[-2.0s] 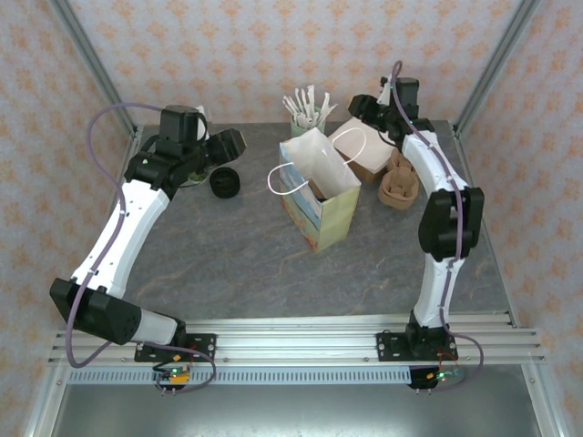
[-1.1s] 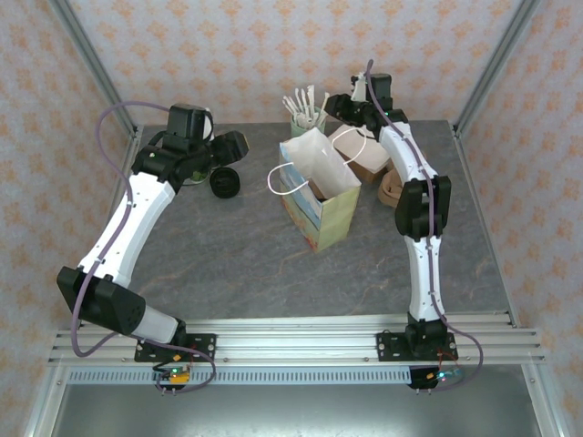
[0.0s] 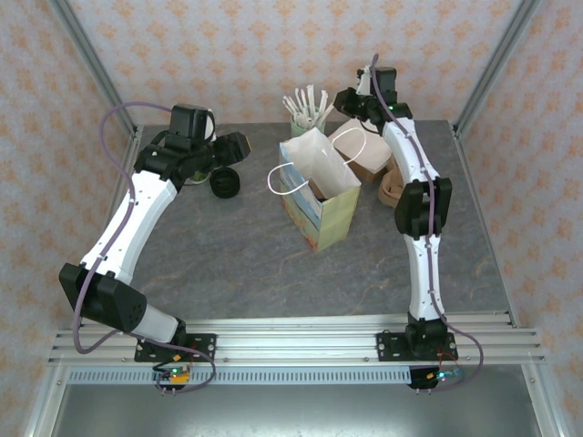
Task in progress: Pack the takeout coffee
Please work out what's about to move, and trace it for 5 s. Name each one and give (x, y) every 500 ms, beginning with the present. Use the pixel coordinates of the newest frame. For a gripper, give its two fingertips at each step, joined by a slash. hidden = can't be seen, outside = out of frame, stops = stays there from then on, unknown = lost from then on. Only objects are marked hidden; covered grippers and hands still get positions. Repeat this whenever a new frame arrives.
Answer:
white paper-wrapped straw: (321, 118) (327, 114) (343, 90) (363, 77) (345, 110) (327, 142) (312, 168) stops
robot's left gripper: (225, 155)/(245, 147) (226, 155)/(246, 147) (225, 153)/(245, 145) (229, 154)/(248, 146) (229, 156)/(249, 149) (229, 157)/(249, 150) (231, 157)/(250, 150) (250, 145)/(270, 141) (248, 149)/(268, 145) stops
robot's right gripper: (334, 102)/(335, 103) (345, 96)/(345, 96) (365, 66)/(365, 66) (393, 55)/(393, 55) (356, 103)/(356, 103) (315, 134)/(319, 133) (336, 109)/(349, 108) (389, 115)/(401, 119) (368, 146)/(380, 150) (369, 159)/(382, 161) (367, 164)/(380, 165)

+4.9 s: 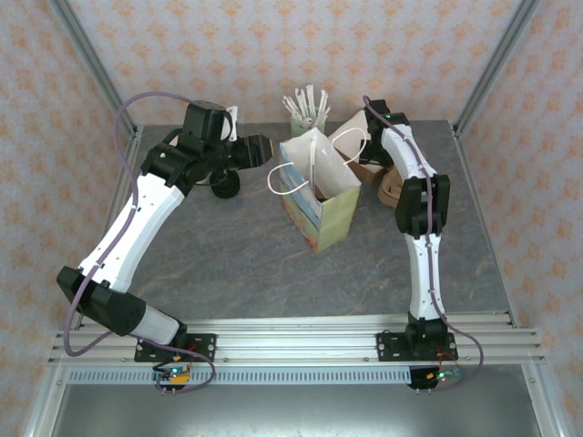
robot's right gripper: (367, 163)/(380, 165) (367, 164)/(377, 165) (370, 163)/(371, 163) (369, 156)/(369, 156) (376, 136)/(376, 136) (368, 160)/(371, 160) (368, 165)/(378, 167) (375, 161)/(390, 165) (372, 157)/(386, 163) (368, 155)/(381, 161) (360, 153)/(377, 157)

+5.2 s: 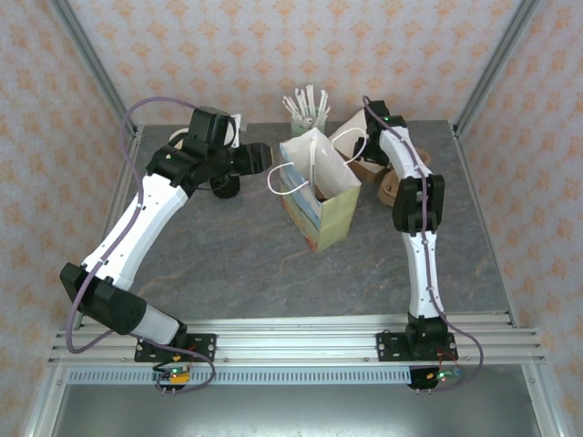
white paper napkin: (366, 140) (366, 140) (367, 140) (370, 132) (373, 125) (381, 113) (384, 101) (371, 98) (370, 102) (357, 112) (335, 121)
robot's left gripper: (247, 160)/(268, 157) (247, 160)/(268, 157) (247, 160)/(268, 157) (247, 160)/(268, 157) (246, 159)/(267, 155) (245, 149)/(266, 146) (250, 112)/(271, 111) (299, 87)/(319, 96) (336, 86)/(344, 95) (333, 84)/(333, 84) (298, 74)/(298, 74)
robot's right gripper: (359, 159)/(376, 162) (363, 159)/(373, 160) (368, 155)/(369, 155) (375, 135)/(375, 135) (389, 116)/(389, 116) (395, 96)/(396, 96) (394, 72)/(394, 72) (393, 61)/(394, 61) (388, 58)/(388, 58) (372, 89)/(379, 88) (376, 116)/(401, 113)

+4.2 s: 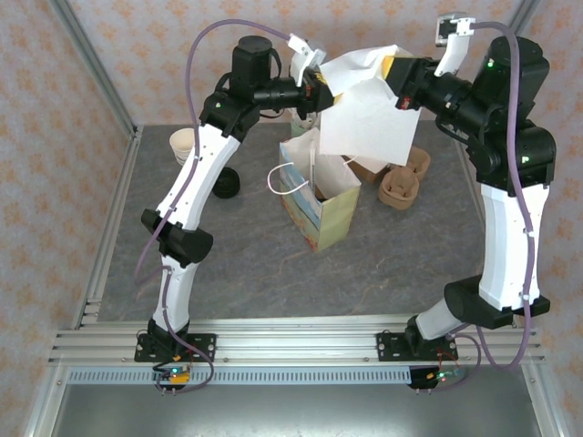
white paper napkin: (370, 107) (348, 116) (327, 124) (312, 132) (313, 137) (329, 163) (328, 169) (326, 172) (323, 171) (321, 169) (312, 173)
robot's left gripper: (339, 87)/(341, 90) (318, 75)/(318, 75) (299, 80)/(299, 81) (309, 100)/(309, 101) (309, 101)/(309, 101) (325, 131)/(327, 132) (318, 153)/(330, 157) (291, 152)/(312, 159) (256, 149)/(278, 153) (252, 152)/(274, 156) (250, 152)/(272, 155)
robot's right gripper: (385, 62)/(386, 62) (368, 114)/(385, 112) (366, 105)/(394, 101) (371, 105)/(401, 106) (377, 110)/(408, 111) (382, 111)/(415, 113) (383, 116)/(416, 119) (340, 133)/(367, 135) (327, 160)/(334, 159) (319, 168)/(320, 168) (306, 170)/(307, 170)

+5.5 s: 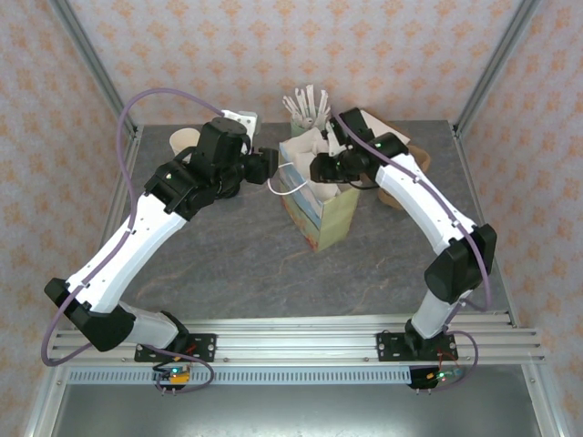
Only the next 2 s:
robot's left gripper: (250, 151)/(272, 154) (229, 155)/(254, 157) (164, 196)/(201, 187) (173, 210)/(206, 207) (173, 208)/(205, 205)
robot's right gripper: (315, 175)/(325, 175) (334, 148)/(356, 146) (413, 183)/(450, 193) (398, 212)/(431, 219) (393, 202)/(425, 208)

